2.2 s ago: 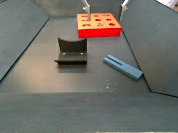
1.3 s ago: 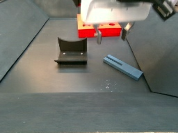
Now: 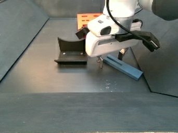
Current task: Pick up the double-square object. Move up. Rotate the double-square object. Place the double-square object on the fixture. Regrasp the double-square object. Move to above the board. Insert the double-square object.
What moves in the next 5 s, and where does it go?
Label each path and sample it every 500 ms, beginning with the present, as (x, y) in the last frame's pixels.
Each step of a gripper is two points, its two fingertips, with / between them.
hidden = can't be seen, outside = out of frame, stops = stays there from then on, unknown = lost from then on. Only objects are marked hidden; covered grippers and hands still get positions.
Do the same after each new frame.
blue double-square slotted block: (123, 67) (119, 70) (118, 69) (119, 65) (123, 57) (123, 54) (117, 53) (111, 52) (106, 50) (100, 48) (100, 45)
gripper: (102, 66)/(118, 60) (106, 63)/(113, 61) (105, 63)/(112, 60) (105, 59)/(113, 56) (107, 51)/(115, 49) (108, 45)/(118, 44) (108, 44)/(118, 45) (108, 43)/(118, 46) (109, 43)/(118, 46) (110, 42)/(116, 47) (112, 42)/(115, 47)

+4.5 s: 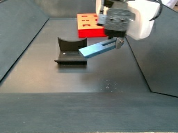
blue double-square slotted block: (100, 48) (100, 45) (100, 42) (102, 40) (105, 39) (108, 39) (111, 38) (112, 42) (110, 50) (109, 55) (108, 56)
gripper: (110, 42)/(116, 47) (112, 42)/(115, 47) (113, 42)/(113, 47) (115, 42)/(111, 47) (116, 43)/(110, 46) (117, 44)/(108, 45) (118, 44)/(108, 45) (118, 49)/(108, 49) (116, 57)/(107, 57) (118, 62)/(102, 63) (121, 56)/(100, 56)

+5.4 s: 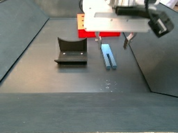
gripper: (123, 48)/(101, 48) (124, 42)/(103, 44) (121, 42)/(105, 48) (118, 40)/(108, 50) (114, 39)/(112, 51) (111, 39)/(116, 51) (107, 39)/(120, 51) (105, 40)/(123, 50) (103, 42)/(125, 48) (102, 44)/(125, 46) (102, 47)/(125, 48)

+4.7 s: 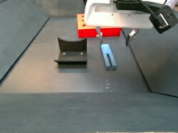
blue double-square slotted block: (108, 56) (108, 56) (108, 56) (109, 54) (111, 51) (112, 43) (114, 32) (117, 20) (111, 8) (102, 1) (93, 1)
gripper: (102, 44)/(125, 45) (102, 51)/(124, 51) (101, 58)/(122, 59) (100, 63)/(120, 63) (106, 59)/(115, 59) (107, 50)/(117, 51) (108, 40)/(119, 40) (111, 26)/(122, 27) (105, 12)/(117, 13) (95, 3)/(108, 4) outside

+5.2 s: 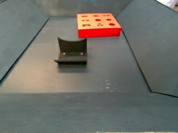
blue double-square slotted block: (89, 0) (83, 8) (77, 6) (71, 6) (72, 24) (72, 37) (72, 42) stops
gripper: outside (77, 18)/(89, 18) (71, 17)/(83, 17) (65, 17)/(77, 17) (67, 33)/(78, 33) (68, 47)/(77, 47) (64, 55)/(80, 54) (59, 46)/(80, 46) (57, 33)/(80, 32) (55, 10)/(78, 9) outside

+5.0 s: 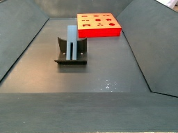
blue double-square slotted block: (72, 42) (72, 42) (72, 42) (72, 42) (72, 42) (72, 42) (72, 42) (72, 42) (72, 42) (69, 28) (67, 13)
gripper: outside outside outside outside outside outside (61, 18)/(82, 16) (62, 32)/(82, 30) (68, 38)/(77, 37) (65, 25)/(74, 24) (63, 9)/(73, 8)

